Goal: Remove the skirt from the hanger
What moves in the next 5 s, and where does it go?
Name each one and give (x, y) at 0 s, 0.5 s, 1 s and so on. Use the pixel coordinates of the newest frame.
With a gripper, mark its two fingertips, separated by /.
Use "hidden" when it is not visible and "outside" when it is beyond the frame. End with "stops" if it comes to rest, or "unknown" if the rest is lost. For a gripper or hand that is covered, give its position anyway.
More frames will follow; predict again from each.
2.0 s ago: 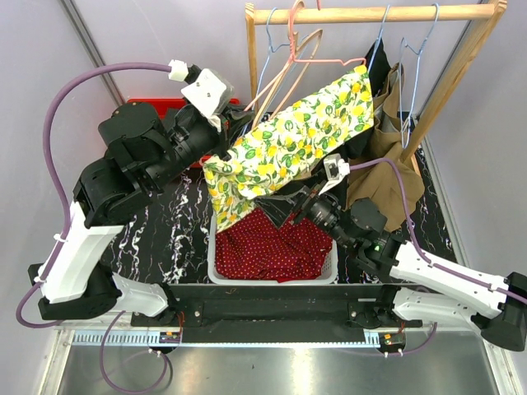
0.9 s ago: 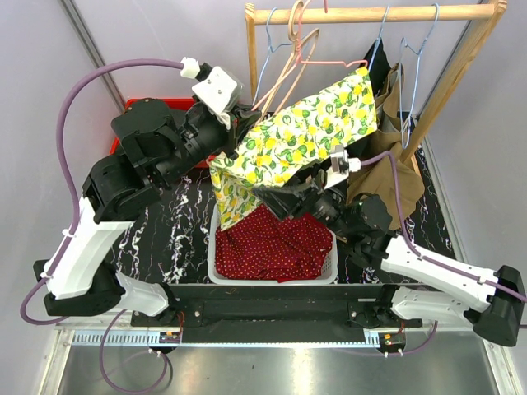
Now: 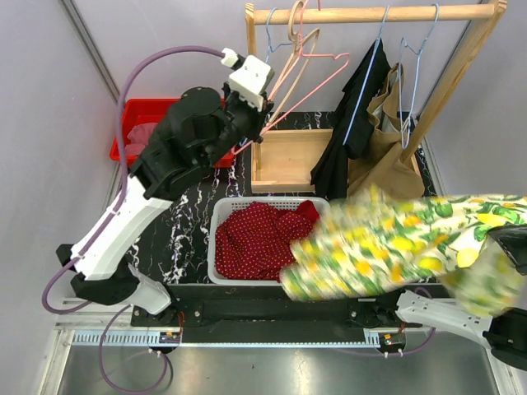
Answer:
lemon-print skirt: (412, 249) (351, 242) (298, 235) (278, 238) (281, 244) (282, 246) (279, 250) (278, 249) (279, 246) (275, 245) (270, 244)
pink wire hanger: (296, 84) (305, 70) (308, 66) (311, 67) (315, 62) (312, 58) (308, 64) (320, 72) (314, 77) stops
robot's left gripper: (272, 103)/(272, 103) (284, 82)/(285, 82) (297, 80)/(297, 80) (296, 79)/(296, 79) (303, 88)/(303, 88) (293, 95)/(293, 96) (287, 97)/(287, 97) (269, 90)/(303, 107) (247, 74)/(285, 97) (259, 76)/(296, 102) (283, 66)/(321, 96)
robot's right gripper: (481, 210)/(481, 210) (346, 191)/(346, 191) (257, 169)/(257, 169) (270, 203)/(270, 203) (274, 233)/(274, 233) (271, 240)/(271, 240) (259, 249)/(259, 249) (255, 253)/(266, 245) (263, 227)/(281, 209) (290, 254)/(291, 254) (270, 263)/(280, 260)

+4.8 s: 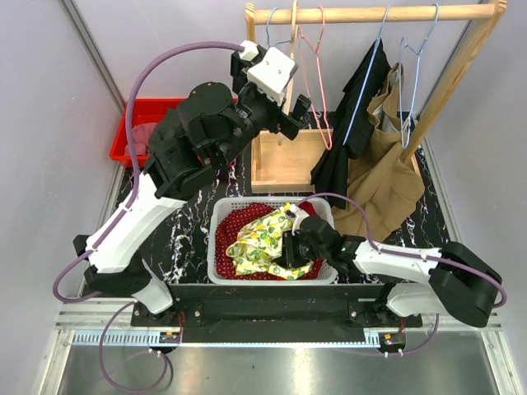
black skirt: (349, 125) (349, 125) (349, 125) (349, 125) (349, 125) (345, 123) (354, 127) (377, 163) (385, 198) (379, 211) (348, 209)
blue wire hanger: (366, 78) (366, 78) (366, 78) (366, 78) (366, 78) (365, 75) (382, 78) (406, 112) (407, 139) (399, 141) (381, 126)
robot's left gripper: (271, 72)/(309, 99) (276, 72)/(314, 101) (245, 77)/(285, 106) (254, 83)/(292, 111) (254, 83)/(292, 112) (252, 84)/(290, 113) (248, 87)/(286, 115) (292, 100)/(324, 132) (335, 123)/(354, 145) (350, 148)/(350, 148) (270, 101)/(270, 101)
robot's right gripper: (274, 264)/(277, 263) (295, 222)/(309, 210) (347, 106)/(379, 105) (355, 77)/(384, 78) (353, 76)/(378, 77) (364, 75)/(364, 75) (377, 54)/(377, 54) (416, 103)/(416, 103) (403, 138)/(403, 138) (396, 137)/(396, 137) (372, 126)/(372, 126)

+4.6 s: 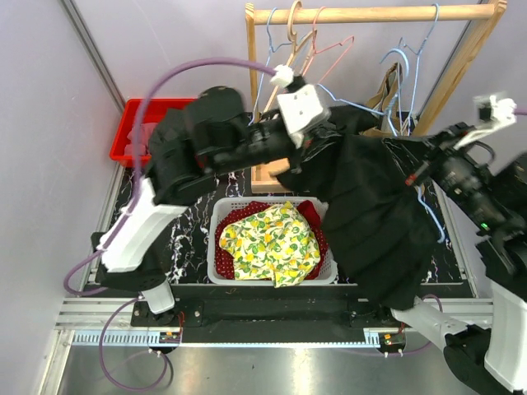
black skirt: (369, 206) (339, 210) (309, 214) (290, 229) (284, 245) stops
tan pleated skirt: (380, 173) (380, 173) (380, 173) (380, 173) (380, 173) (380, 173) (380, 173) (380, 173) (380, 173) (383, 170) (391, 153)
pink wire hanger: (315, 69) (314, 71) (312, 73) (311, 76) (310, 77) (312, 78) (313, 79) (314, 79) stops
blue wire hanger: (387, 140) (379, 120) (371, 101) (362, 85) (355, 73) (360, 77) (361, 76) (359, 72) (361, 72) (354, 76) (346, 73)
blue wire hanger: (411, 78) (411, 78) (411, 78) (411, 78) (411, 78) (411, 78) (411, 78) (411, 78) (411, 78) (421, 73) (431, 79)
robot's left gripper: (343, 133)/(343, 133) (257, 90)/(257, 90) (295, 114)/(295, 114) (271, 167)/(271, 167) (261, 232)/(261, 232) (247, 238)/(249, 269) (256, 173)/(266, 211) (236, 162)/(251, 202) (230, 160)/(245, 200) (229, 155)/(246, 196) (228, 149)/(247, 189)
robot's right gripper: (387, 135)/(387, 135) (366, 115)/(366, 115) (365, 94)/(365, 94) (364, 77)/(364, 77) (355, 64)/(355, 64) (359, 75)/(359, 75) (371, 80)/(394, 83) (417, 65)/(446, 74) (412, 69)/(429, 74) (422, 72)/(422, 72) (438, 57)/(438, 57)

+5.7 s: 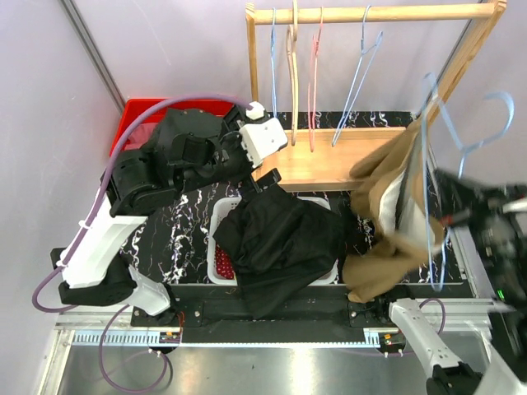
tan pleated skirt: (394, 209) (353, 264) (349, 256) (346, 245) (321, 223) (274, 240) (285, 240) (288, 249) (298, 274) (304, 276) (310, 278)
blue wire hanger: (449, 169) (381, 212) (372, 184) (375, 176) (364, 170) (343, 184) (352, 199) (349, 208) (349, 235) (352, 225) (356, 226)
robot's left gripper: (254, 135)/(274, 175) (263, 138)/(277, 184) (278, 155)/(279, 204) (311, 171)/(304, 210) (269, 148)/(270, 154) (233, 149)/(235, 158) (255, 152)/(257, 160) (255, 152)/(256, 160) (255, 157)/(259, 187) (273, 210)/(258, 237) (262, 217)/(243, 246)
robot's right gripper: (440, 167)/(440, 167) (381, 215)/(381, 215) (378, 193)/(378, 193) (376, 180)/(376, 180) (374, 178)/(374, 178) (345, 187)/(345, 187) (355, 206)/(355, 206) (354, 216)/(354, 216) (366, 247)/(366, 247) (369, 227)/(369, 227) (373, 229)/(373, 229)

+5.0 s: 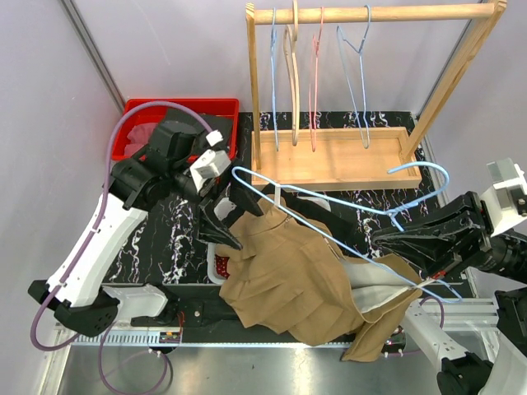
tan pleated skirt: (310, 278) (307, 272) (300, 265) (282, 251) (278, 232) (264, 229) (284, 230) (289, 195) (278, 155) (274, 190) (269, 225)
blue wire hanger: (356, 225) (355, 221) (351, 212) (347, 216) (356, 217) (370, 196) (381, 130) (398, 111) (444, 104) (424, 121) (404, 139)
robot's left gripper: (262, 217)/(243, 246) (273, 217)/(259, 241) (253, 201)/(253, 201) (245, 169)/(245, 169) (224, 128)/(224, 128) (225, 137)/(225, 137) (305, 151)/(305, 152) (275, 99)/(275, 99) (256, 30)/(256, 30) (266, 164)/(266, 164) (270, 231)/(270, 231)
robot's right gripper: (374, 229)/(374, 229) (374, 226)/(374, 226) (366, 217)/(366, 217) (351, 222)/(351, 222) (371, 255)/(371, 255) (363, 222)/(363, 222) (349, 153)/(349, 153) (424, 163)/(424, 163) (407, 135)/(407, 135) (391, 179)/(391, 179) (381, 156)/(381, 156)

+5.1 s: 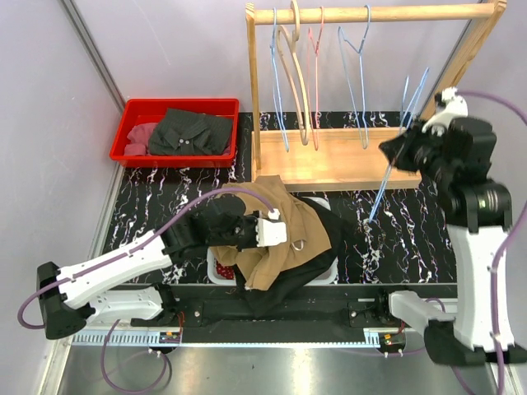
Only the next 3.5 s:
blue wire hanger: (401, 142) (412, 92) (404, 72) (401, 67) (401, 67) (404, 68) (406, 69) (387, 67)
robot's left gripper: (268, 233)/(268, 233) (262, 217)/(265, 249) (259, 184)/(270, 219) (254, 191)/(265, 224) (260, 204)/(258, 237) (250, 210)/(237, 246) (193, 132)/(215, 160) (163, 155)/(184, 163)
robot's right gripper: (384, 146)/(384, 146) (396, 89)/(396, 89) (391, 63)/(391, 63) (390, 61)/(390, 61) (387, 71)/(387, 71) (389, 74)/(389, 74) (395, 90)/(418, 104) (382, 187)/(413, 194)

